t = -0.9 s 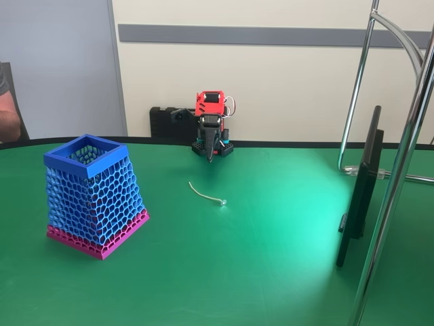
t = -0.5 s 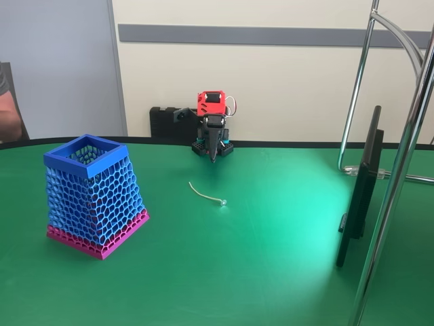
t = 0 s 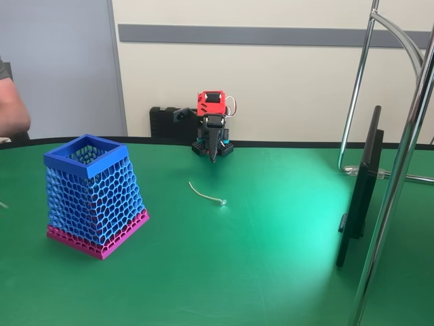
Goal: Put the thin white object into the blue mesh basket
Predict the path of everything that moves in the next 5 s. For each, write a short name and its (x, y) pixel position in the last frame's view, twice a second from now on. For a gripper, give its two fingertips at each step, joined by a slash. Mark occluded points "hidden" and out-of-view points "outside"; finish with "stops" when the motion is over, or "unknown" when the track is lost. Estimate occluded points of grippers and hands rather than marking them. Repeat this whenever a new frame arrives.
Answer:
white wick with metal base: (206, 196) (206, 196) (206, 196) (206, 196) (206, 196) (206, 196) (206, 196) (206, 195) (207, 195) (207, 195) (190, 168)
gripper: (213, 163)/(213, 163) (214, 163)/(214, 163) (218, 157)/(218, 157) (221, 165)/(221, 165) (217, 175)/(217, 175) (220, 185)/(217, 186) (223, 192)/(211, 195) (226, 197)/(215, 201) (226, 200)/(216, 204) (225, 202)/(221, 203) (226, 200)/(225, 201)

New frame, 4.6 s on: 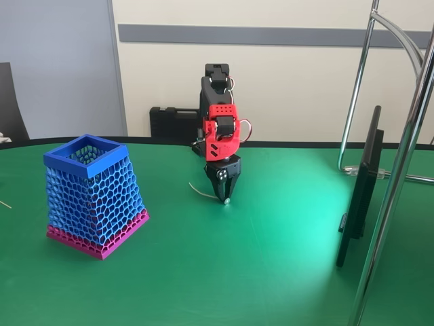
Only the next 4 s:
white wick with metal base: (207, 195) (186, 162) (165, 128) (132, 126) (104, 127) (92, 141) hidden hidden hidden
gripper: (226, 201)/(223, 202) (226, 197)/(225, 198) (188, 131)/(187, 130) (124, 83)/(123, 82) (111, 119)/(110, 119) (94, 121)/(86, 115) (119, 120)/(119, 120) (179, 141)/(179, 141) (206, 160)/(206, 160)

